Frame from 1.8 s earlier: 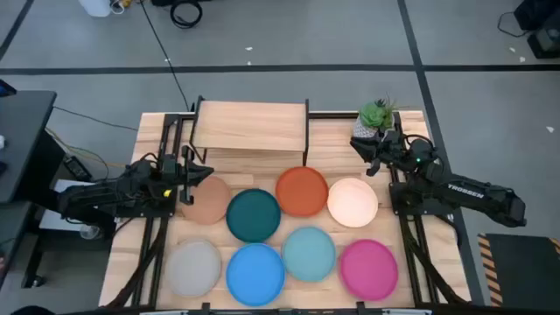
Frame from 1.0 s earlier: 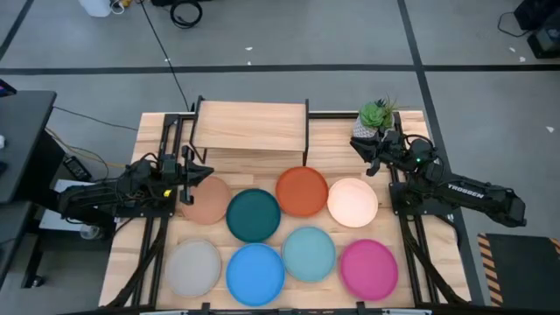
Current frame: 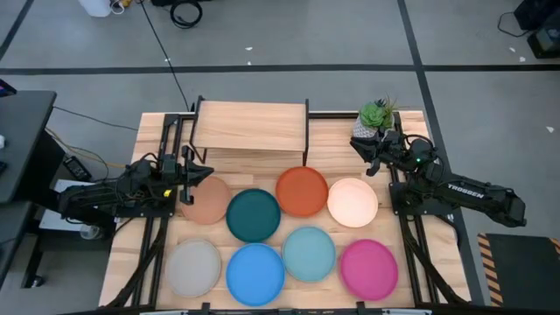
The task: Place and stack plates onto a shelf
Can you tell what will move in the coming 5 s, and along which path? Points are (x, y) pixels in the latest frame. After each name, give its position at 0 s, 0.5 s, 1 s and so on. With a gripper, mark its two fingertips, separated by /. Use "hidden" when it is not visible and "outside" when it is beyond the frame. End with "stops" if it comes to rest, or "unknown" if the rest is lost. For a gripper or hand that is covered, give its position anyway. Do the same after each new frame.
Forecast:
robot's left gripper: (214, 170)/(214, 170) (214, 169)/(214, 170) (211, 173)/(211, 174) (228, 187)/(228, 190) (228, 203)/(227, 209) (231, 205)/(229, 215) stops
robot's right gripper: (349, 141)/(350, 138) (349, 141)/(350, 138) (350, 140)/(351, 136) (359, 132)/(360, 128) (336, 148)/(336, 144) (319, 174)/(320, 170) (314, 186)/(314, 181) (318, 186)/(320, 182) (319, 210)/(319, 205) (320, 217)/(318, 207) (321, 214)/(320, 209)

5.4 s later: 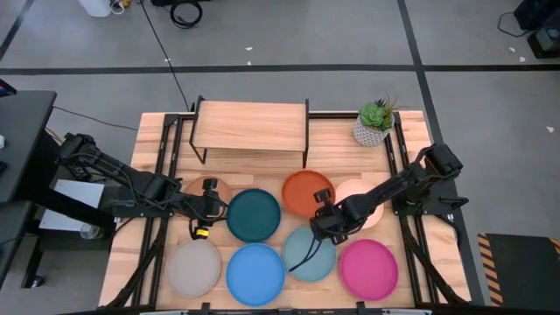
orange plate: (308, 195) (296, 194) (277, 166) (272, 135) (276, 128) stops
salmon plate: (205, 200) (205, 200) (205, 200) (205, 200) (205, 200) (205, 200) (205, 200) (205, 200) (204, 200) (204, 200) (215, 188)
robot's left gripper: (228, 208)/(227, 219) (230, 207)/(229, 218) (231, 207)/(229, 218) (230, 207)/(229, 217) (230, 207)/(229, 217) (225, 211)/(223, 222) (208, 211)/(209, 219) (210, 217)/(211, 225) (209, 218)/(209, 224) (200, 221)/(200, 221) (212, 221)/(212, 221)
robot's right gripper: (321, 217)/(321, 217) (315, 219)/(314, 218) (295, 183)/(294, 182) (290, 147)/(289, 146) (292, 148)/(290, 144) (294, 152)/(292, 146) (310, 174)/(310, 167) (314, 195)/(314, 188) (311, 199)/(310, 192) (310, 198)/(310, 192) (306, 206)/(306, 200)

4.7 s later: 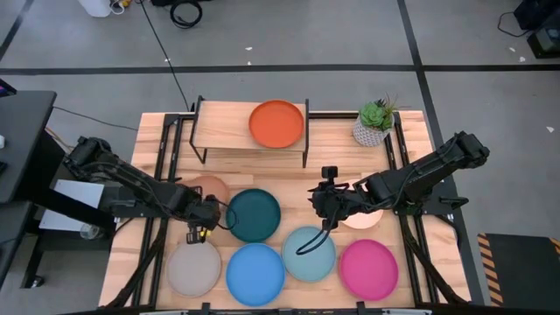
salmon plate: (204, 199) (222, 180) (224, 131) (224, 128) stops
dark teal plate: (253, 215) (253, 215) (253, 215) (253, 215) (253, 215) (253, 215) (253, 215) (253, 215) (259, 203) (263, 196) (267, 176)
robot's left gripper: (202, 220)/(202, 220) (216, 204)/(216, 204) (222, 160)/(222, 161) (220, 146)/(220, 147) (222, 146)/(222, 151) (232, 160)/(231, 170) (229, 197)/(227, 206) (228, 205)/(226, 215) stops
robot's right gripper: (309, 199)/(309, 192) (306, 207)/(306, 200) (304, 209)/(304, 203) (304, 210)/(304, 203) (304, 210)/(304, 204) (298, 216)/(297, 209) (286, 228)/(281, 220) (281, 224)/(275, 219) (281, 217)/(280, 217) (286, 216)/(285, 215) (285, 179)/(284, 178)

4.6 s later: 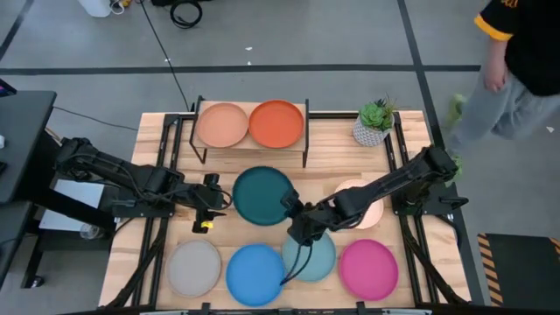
dark teal plate: (263, 195) (267, 171) (272, 148) (276, 124) stops
light gray plate: (193, 269) (193, 269) (193, 269) (193, 269) (193, 269) (193, 269) (195, 267) (195, 264) (191, 259) (191, 244) (204, 193)
robot's left gripper: (227, 205)/(226, 215) (228, 205)/(226, 215) (227, 205)/(226, 214) (228, 205)/(226, 214) (220, 221)/(218, 230) (211, 234)/(209, 242) (209, 234)/(207, 243) (205, 235)/(203, 241) (205, 235)/(205, 238) (197, 223)/(197, 223) (210, 155)/(210, 155)
robot's right gripper: (286, 212)/(286, 211) (285, 167)/(284, 166) (286, 143)/(285, 142) (290, 144)/(289, 139) (294, 154)/(291, 147) (301, 192)/(299, 185) (299, 203)/(298, 195) (296, 204)/(295, 197) (296, 204)/(295, 197) (296, 202)/(295, 195) (294, 207)/(293, 200)

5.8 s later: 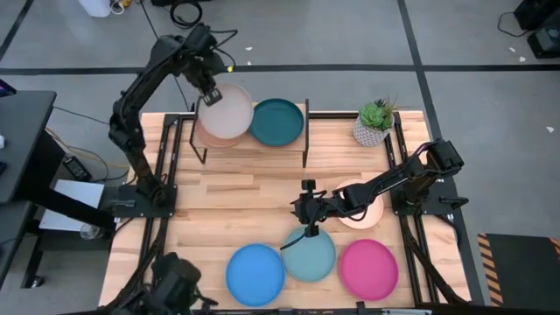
light gray plate: (226, 111) (220, 120) (221, 124) stops
light blue plate: (309, 254) (309, 254) (309, 254) (309, 254) (309, 254) (309, 254) (309, 254) (309, 240) (306, 227) (298, 219) (292, 218)
robot's left gripper: (212, 90)/(212, 90) (206, 99)/(206, 100) (211, 96)/(215, 103) (230, 104)/(232, 113) (250, 176)/(247, 186) (242, 205)/(240, 214) (240, 211)/(238, 219) (243, 205)/(241, 214) (251, 198)/(247, 207) (265, 203)/(257, 211) (277, 208)/(269, 212)
robot's right gripper: (291, 211)/(291, 204) (291, 213)/(290, 206) (291, 213)/(290, 206) (294, 207)/(293, 199) (309, 210)/(309, 202) (311, 230)/(309, 223) (313, 231)/(312, 223) (310, 221)/(310, 218) (308, 200)/(308, 200) (299, 198)/(299, 197) (294, 194)/(294, 194)

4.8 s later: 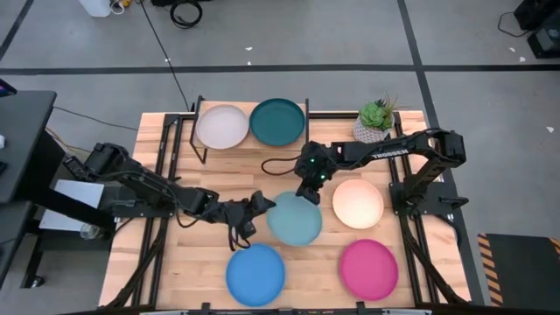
light blue plate: (294, 219) (290, 217) (286, 214) (279, 208) (252, 168) (229, 128) (225, 127) stops
robot's left gripper: (275, 205)/(268, 211) (279, 210)/(273, 213) (276, 211)/(275, 211) (269, 209)/(268, 210) (242, 169)/(242, 171) (221, 131)/(221, 134) (220, 135)/(220, 137) (218, 130)/(218, 139) (224, 138)/(224, 150) (251, 187)/(248, 198) (245, 220)/(245, 229)
robot's right gripper: (296, 196)/(296, 195) (290, 193)/(291, 192) (288, 195)/(288, 192) (304, 182)/(304, 176) (311, 189)/(311, 182) (311, 192)/(311, 185) (311, 196)/(311, 188) (311, 196)/(311, 188) (311, 197)/(311, 189) (325, 200)/(326, 193) (321, 195)/(322, 188)

